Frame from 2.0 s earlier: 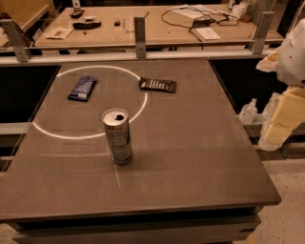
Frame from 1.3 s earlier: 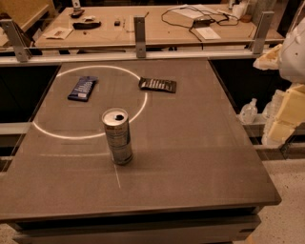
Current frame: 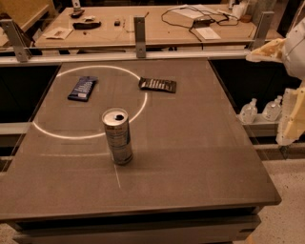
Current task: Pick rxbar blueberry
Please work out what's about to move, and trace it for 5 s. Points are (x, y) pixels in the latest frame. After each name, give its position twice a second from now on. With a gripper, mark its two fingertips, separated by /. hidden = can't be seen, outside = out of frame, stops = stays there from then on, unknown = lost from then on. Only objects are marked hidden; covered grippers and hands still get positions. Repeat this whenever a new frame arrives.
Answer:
robot gripper with yellow fingers: (246, 58)/(281, 143) (226, 52)/(261, 131) (204, 48)/(242, 121) (181, 45)/(225, 112) (158, 42)/(208, 103) (140, 40)/(194, 98) (120, 38)/(177, 91) (104, 41)/(164, 88) (88, 51)/(153, 88) (73, 61)/(142, 89) (65, 74)/(134, 90)

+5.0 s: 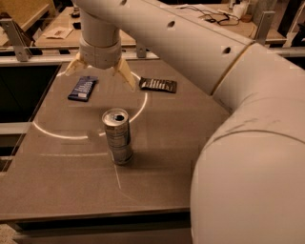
robot gripper with yellow fingers: (65, 74)/(134, 90) (63, 69)/(130, 82) (60, 66)/(124, 76) (54, 65)/(117, 78) (51, 65)/(112, 81) (51, 71)/(111, 82) (51, 77)/(111, 84) (54, 81)/(112, 87) (55, 85)/(114, 89) (55, 88)/(113, 91) (51, 93)/(110, 94)

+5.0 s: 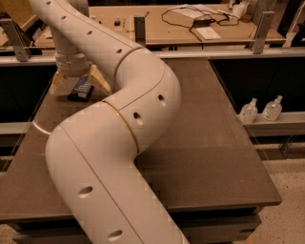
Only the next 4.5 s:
robot gripper with yellow fingers: (51, 93)/(110, 94) (60, 100)/(105, 97) (66, 101)/(102, 98) (70, 101)/(100, 99) (71, 101)/(100, 98) stops

